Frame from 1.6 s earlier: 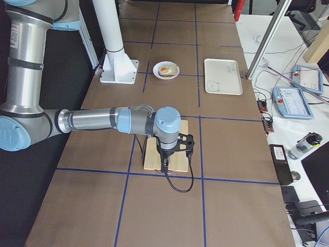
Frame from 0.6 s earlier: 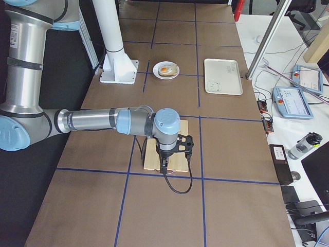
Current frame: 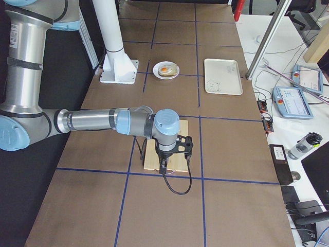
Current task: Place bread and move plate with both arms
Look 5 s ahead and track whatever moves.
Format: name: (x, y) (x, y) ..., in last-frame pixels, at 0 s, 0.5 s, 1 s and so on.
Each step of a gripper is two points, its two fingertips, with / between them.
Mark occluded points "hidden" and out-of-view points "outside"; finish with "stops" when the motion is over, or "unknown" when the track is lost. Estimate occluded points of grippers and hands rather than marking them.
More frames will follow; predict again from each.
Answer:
robot's right gripper: (165, 152)/(163, 170) (165, 152)/(164, 170) (165, 148)/(165, 165) (165, 140)/(167, 157) (166, 138)/(168, 154) (167, 138)/(167, 154) (165, 136)/(164, 150) (167, 134)/(166, 147) (168, 137)/(167, 148) (168, 141)/(167, 145) (168, 141)/(167, 142)

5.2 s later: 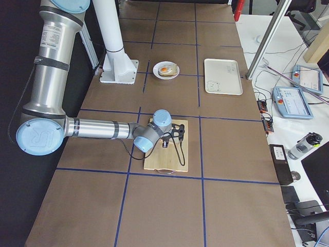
plain bread slice: (165, 137) hidden hidden hidden hidden (169, 70) (168, 69) stops
robot's right gripper: (168, 141)/(167, 142) (167, 141)/(167, 141) (168, 135)/(167, 135) (173, 114)/(173, 115) (177, 82)/(177, 82) (168, 63)/(168, 64) (164, 64)/(164, 64) (166, 68)/(166, 68) (166, 69)/(166, 70) stops

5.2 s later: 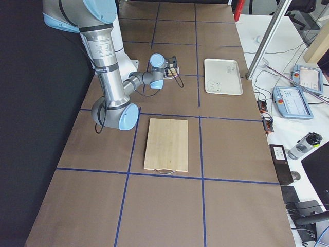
robot's left gripper: outside (181, 6)/(180, 9) (177, 24)/(178, 25) (174, 42)/(177, 41) (170, 51)/(172, 49) (168, 59)/(169, 57) (166, 62)/(168, 60) (165, 63)/(166, 62) (165, 65)/(165, 64) stops
robot's right gripper: (166, 67)/(168, 73) (170, 69)/(172, 81) (173, 80)/(173, 93) (172, 88)/(171, 101) stops

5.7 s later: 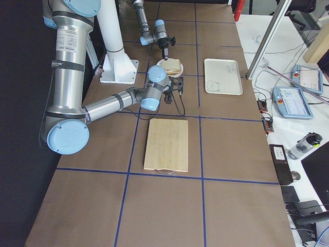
plain bread slice: (171, 65) (192, 60) (212, 62) (219, 65) (219, 67) stops
round white plate: (170, 68) (191, 63) (211, 66) (218, 68) (218, 70) stops
robot's left gripper: (166, 63)/(167, 63) (186, 59)/(186, 59) (205, 62)/(206, 61) (211, 65)/(212, 65) (211, 67)/(212, 67) (207, 66)/(209, 65) (206, 61)/(209, 58) (207, 50)/(211, 47) (211, 28)/(214, 26) (207, 17)/(208, 18) (207, 3)/(206, 6)
robot's right gripper: (172, 88)/(171, 101) (172, 88)/(171, 102) (171, 89)/(171, 102) (171, 89)/(170, 103) (172, 89)/(171, 103) (172, 88)/(171, 102) (172, 90)/(171, 103) (177, 98)/(174, 112) (179, 113)/(178, 127) (175, 130)/(176, 145) (174, 137)/(176, 153)

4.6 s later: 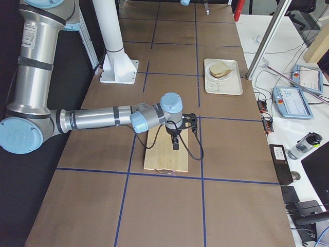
robot's left gripper: (207, 15)/(208, 16) (206, 1)/(204, 4) outside outside outside/(177, 1) outside outside outside outside outside/(176, 1) outside/(176, 0)
robot's right gripper: (175, 132)/(176, 147) (174, 138)/(176, 154) (170, 145)/(172, 162) (167, 147)/(168, 165) (169, 147)/(171, 164) (169, 148)/(170, 166) stops

